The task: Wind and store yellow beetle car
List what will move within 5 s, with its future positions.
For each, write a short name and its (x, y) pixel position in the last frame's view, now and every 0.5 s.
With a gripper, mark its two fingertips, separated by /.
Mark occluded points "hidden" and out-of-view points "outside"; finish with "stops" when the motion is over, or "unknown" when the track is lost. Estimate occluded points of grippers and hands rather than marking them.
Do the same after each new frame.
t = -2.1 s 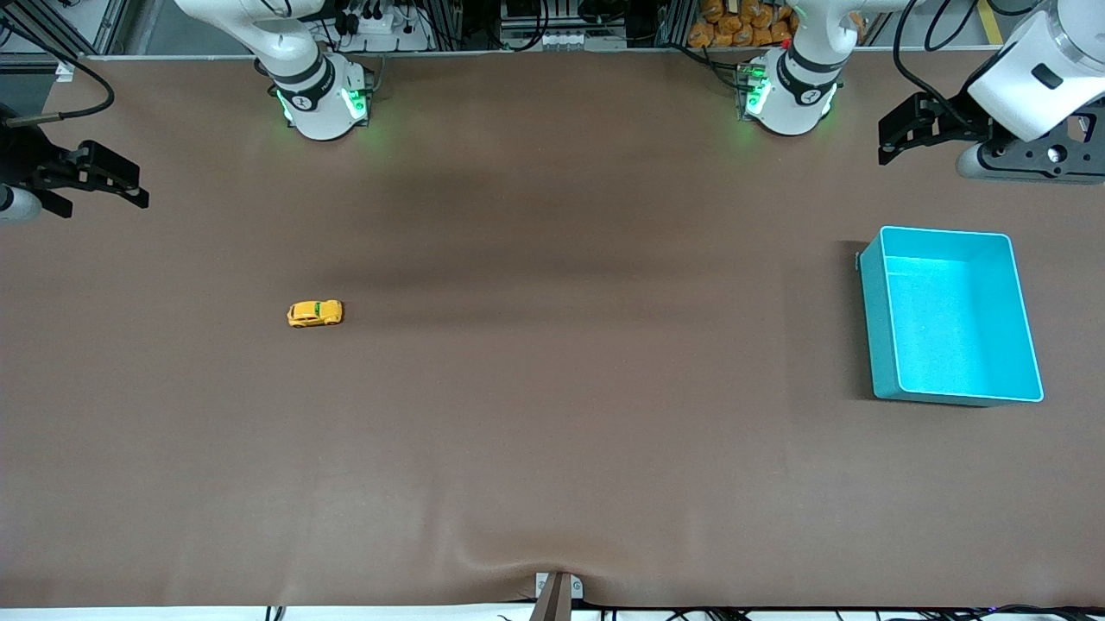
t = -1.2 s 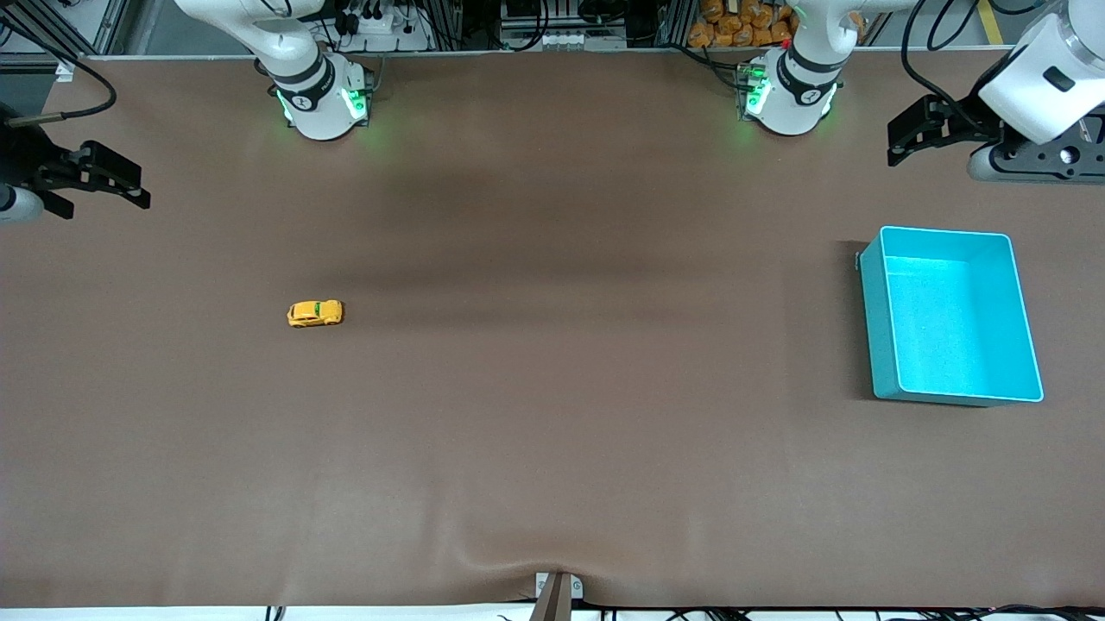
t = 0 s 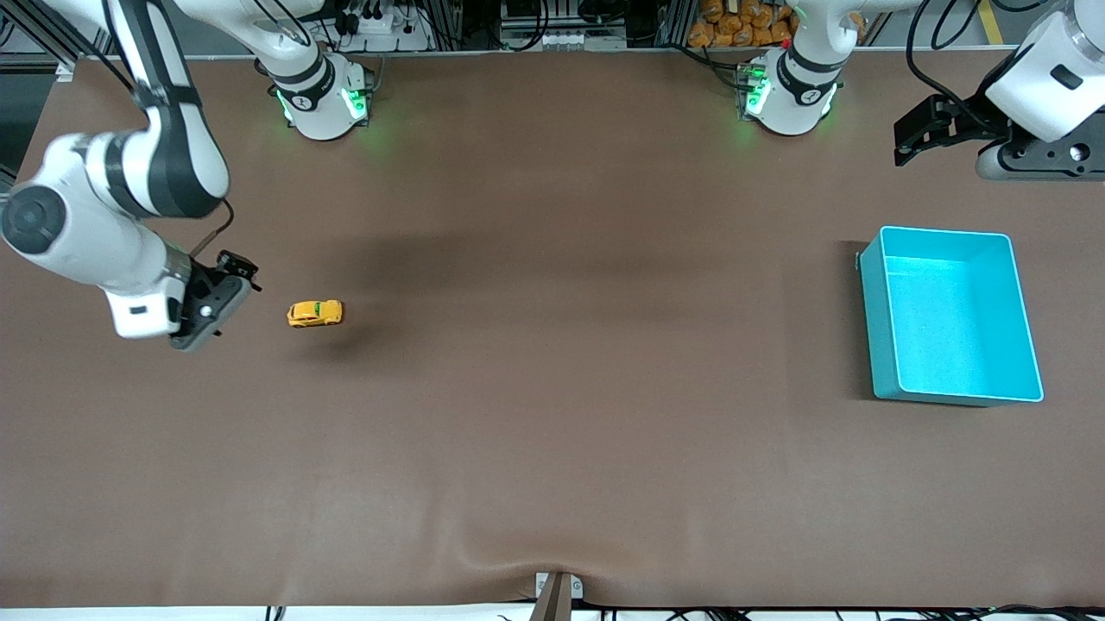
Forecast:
robot's right gripper: (217, 330)/(254, 289) (256, 339)/(270, 293) (278, 337)/(287, 294) (293, 327)/(300, 288) (299, 326)/(305, 291) (302, 324)/(308, 295) (305, 323)/(309, 298) stops

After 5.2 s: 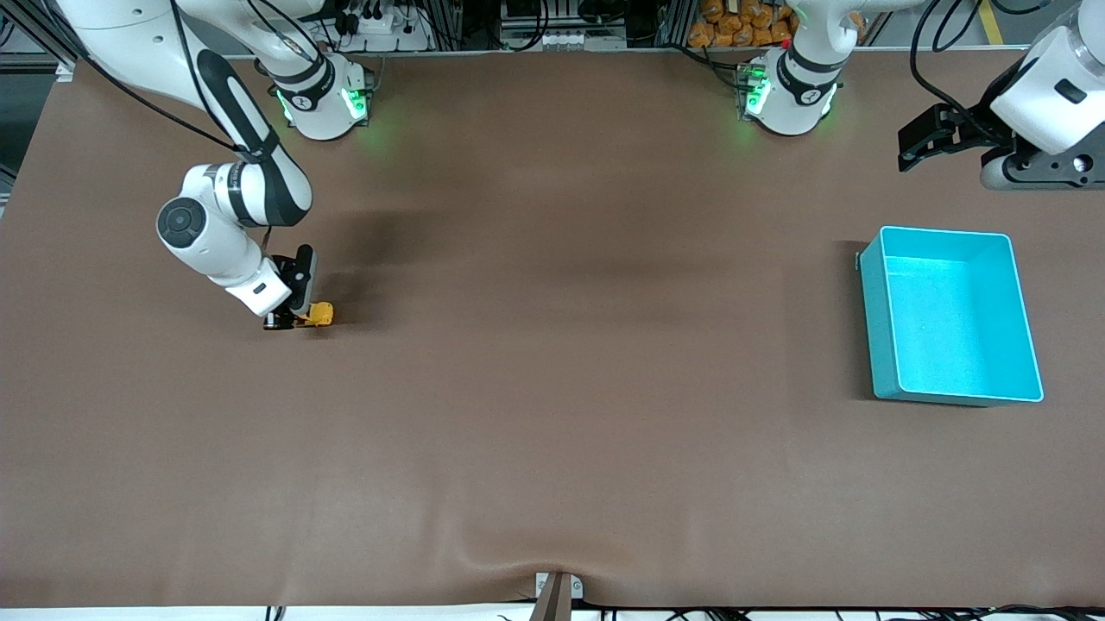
yellow toy beetle car: (306, 314) (291, 315) (278, 316) (259, 317) (247, 319) (325, 318) (404, 316) (599, 303) (768, 287) (829, 279) (834, 278)
robot's left gripper: (904, 164)/(979, 165) (909, 165)/(984, 165) (921, 168)/(996, 166) (920, 167)/(995, 165) (920, 167)/(995, 165) (920, 167)/(995, 165) (920, 168)/(995, 166) (917, 171)/(993, 169) (919, 172)/(995, 170) (920, 175)/(995, 173) (918, 209)/(989, 204)
robot's right gripper: (298, 322)/(301, 304) (281, 323)/(285, 305) (267, 323)/(271, 305) (249, 325)/(253, 307) (236, 326)/(240, 308) (221, 336)/(228, 302) (174, 347)/(185, 301) (170, 342)/(183, 297) (169, 343)/(184, 297) (166, 344)/(182, 299) (146, 359)/(176, 313)

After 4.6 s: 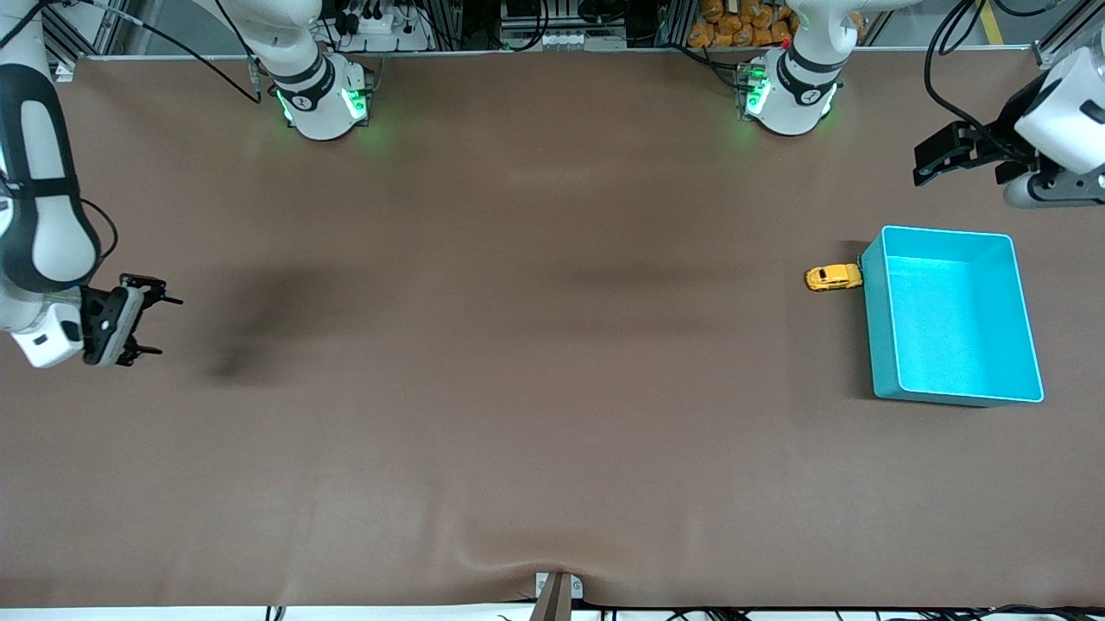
robot's left gripper: (919, 178)/(994, 177) (916, 223)/(985, 213) (875, 280)/(928, 254) (837, 298)/(870, 258) (828, 306)/(842, 262) (847, 309)/(853, 266) (838, 299)/(844, 257) (833, 297)/(839, 256) (834, 296)/(839, 257) (834, 288)/(836, 267) (836, 292)/(838, 272)
robot's right gripper: (159, 348)/(178, 302) (148, 362)/(181, 314) (127, 363)/(176, 316) (68, 311)/(134, 272) (28, 260)/(96, 242) (37, 211)/(107, 204) (57, 202)/(124, 194) (77, 205)/(144, 202) (80, 212)/(148, 208) (82, 212)/(149, 208) (69, 211)/(137, 208)

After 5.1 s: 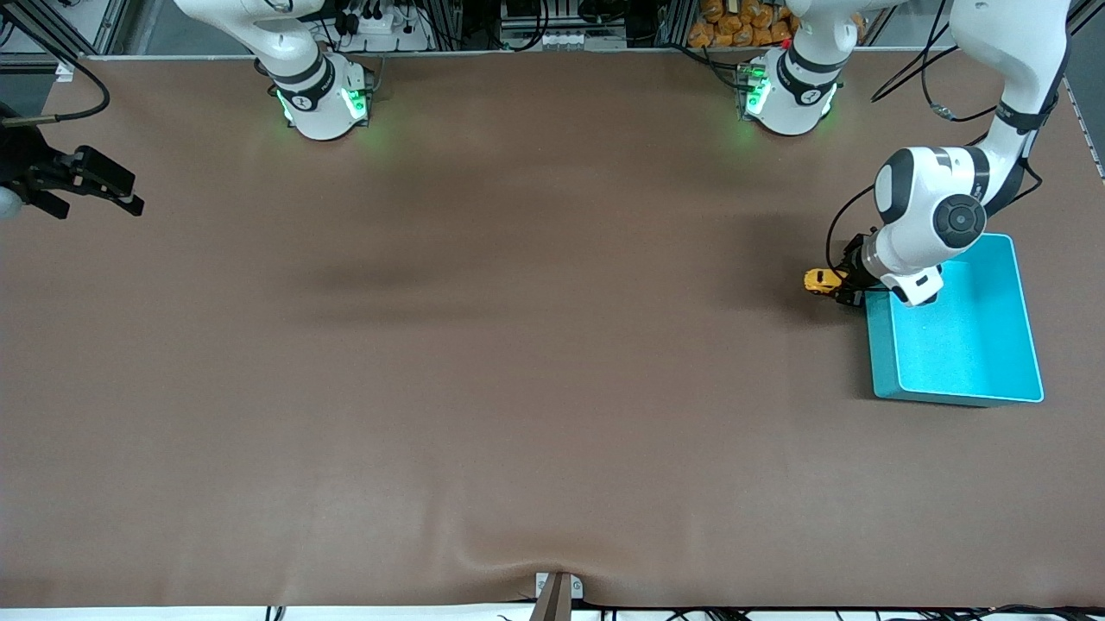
yellow toy beetle car: (832, 281) (845, 280) (907, 281) (950, 289) (944, 307) (932, 315) (929, 319) stops
robot's left gripper: (834, 293)/(837, 273) (846, 292)/(851, 270) (890, 292)/(903, 273) (954, 291)/(975, 279) (934, 313)/(958, 306) (922, 319)/(946, 316) (919, 321)/(942, 319) (917, 321)/(941, 319) (926, 338)/(972, 332) (954, 349)/(1011, 342) (974, 310)/(1045, 303)
robot's right gripper: (69, 212)/(138, 209) (69, 214)/(137, 210) (52, 212)/(124, 210) (45, 211)/(119, 210) stops

